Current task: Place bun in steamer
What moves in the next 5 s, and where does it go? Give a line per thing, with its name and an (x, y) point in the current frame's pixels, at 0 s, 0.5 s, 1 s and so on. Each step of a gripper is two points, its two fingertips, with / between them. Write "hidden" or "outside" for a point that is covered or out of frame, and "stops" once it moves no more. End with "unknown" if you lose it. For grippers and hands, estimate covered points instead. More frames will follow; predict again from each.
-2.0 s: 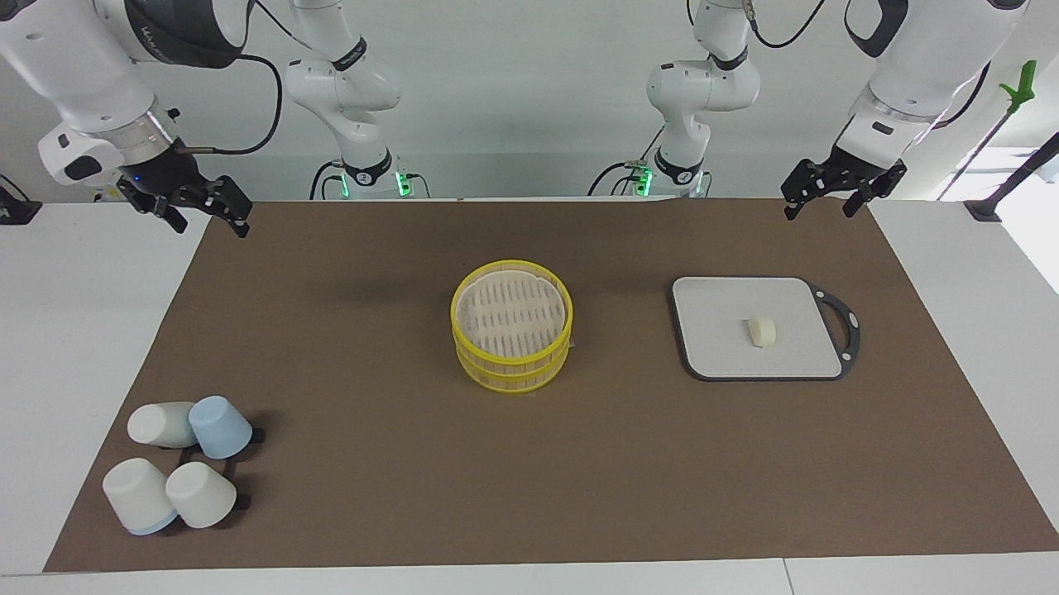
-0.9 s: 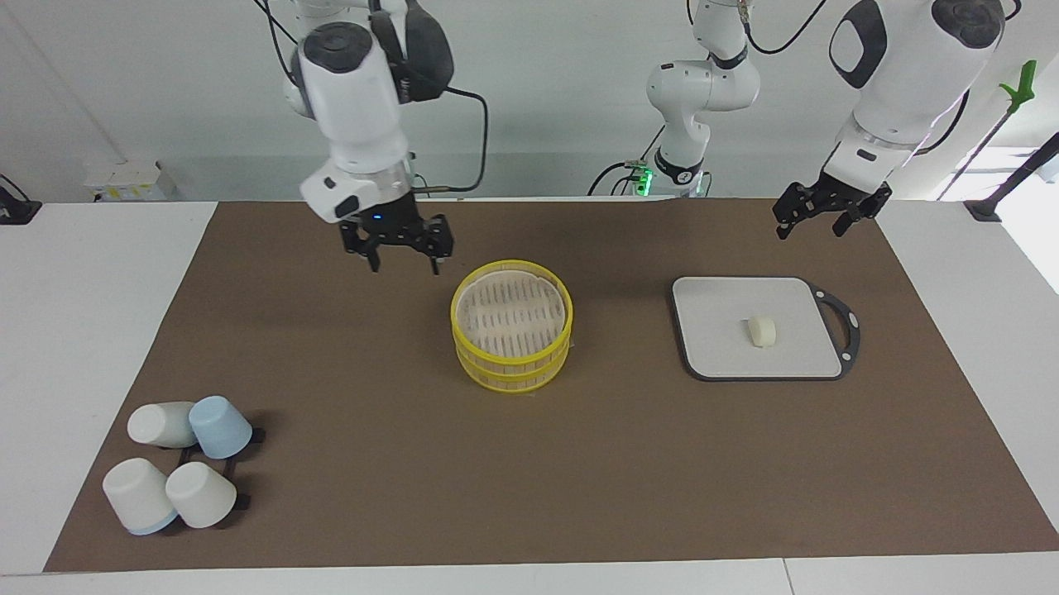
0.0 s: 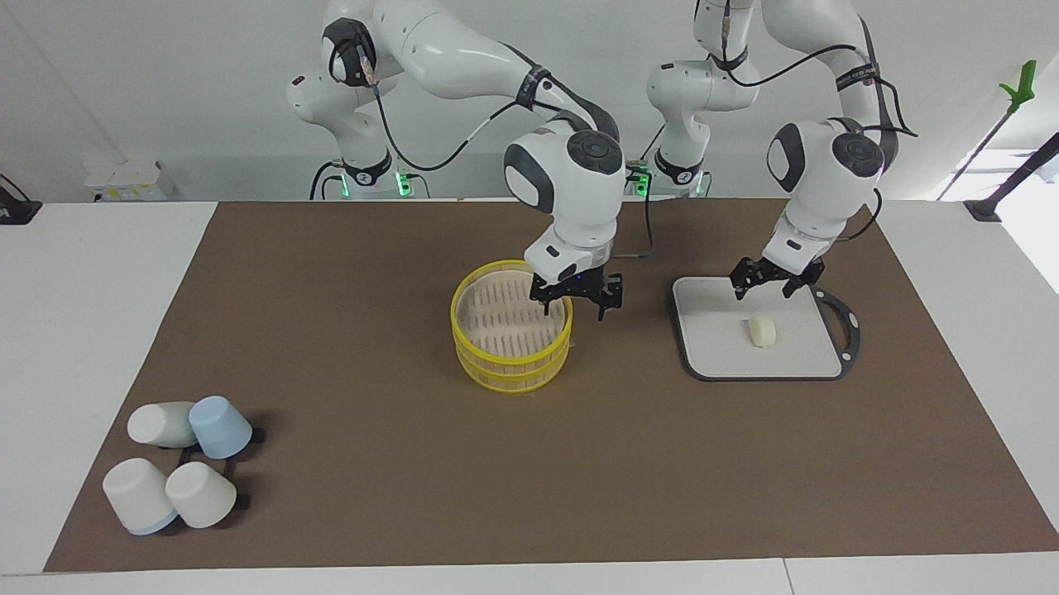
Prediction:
yellow-rimmed steamer lid: (511, 314) (511, 314) (514, 312) (504, 313) (398, 327) (299, 339) (278, 340) (270, 339) (270, 339) (285, 342) (367, 335)
small white bun: (761, 332) (761, 332) (761, 332) (761, 332) (753, 333) (734, 332) (590, 315) (532, 320) (526, 332) stops
robot's left gripper: (742, 298)/(786, 296) (731, 321)/(773, 319) (734, 323)/(775, 321) (736, 328)/(770, 327) (749, 332)/(759, 331) (720, 330)/(731, 328) (566, 315)/(577, 313) (520, 323)/(531, 322) (509, 329)/(534, 327) (522, 317)/(566, 311) (640, 279)/(685, 266)
robot's right gripper: (548, 314)/(597, 319) (551, 319)/(598, 324) (567, 318)/(586, 319) (563, 323)/(567, 324) (469, 327)/(475, 327) (373, 332)/(378, 332) (349, 334)/(354, 334) (342, 334)/(348, 334) (344, 334)/(349, 334) (349, 336)/(354, 336) (448, 327)/(453, 327)

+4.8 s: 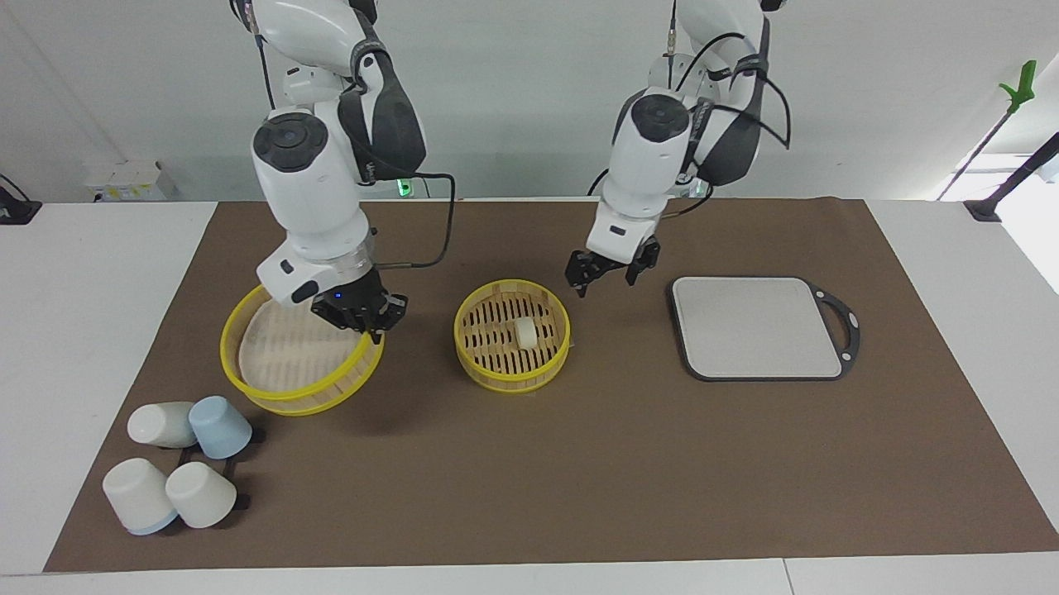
yellow-rimmed steamer lid: (301, 345) (445, 322) (506, 314) stops
robot's left gripper: (583, 295)/(628, 283) (710, 269)/(757, 259) (785, 237)/(836, 233) (793, 218)/(849, 217) (782, 206)/(838, 208) (779, 212)/(836, 215) stops
robot's right gripper: (371, 340)/(377, 340) (530, 309)/(535, 310) (565, 326)/(569, 326) (567, 323)/(571, 323) (569, 319)/(574, 320) (567, 322)/(571, 323) (566, 325)/(570, 325) (527, 329)/(567, 331) (348, 318)/(410, 317) (199, 286)/(266, 285) (184, 232)/(246, 234)

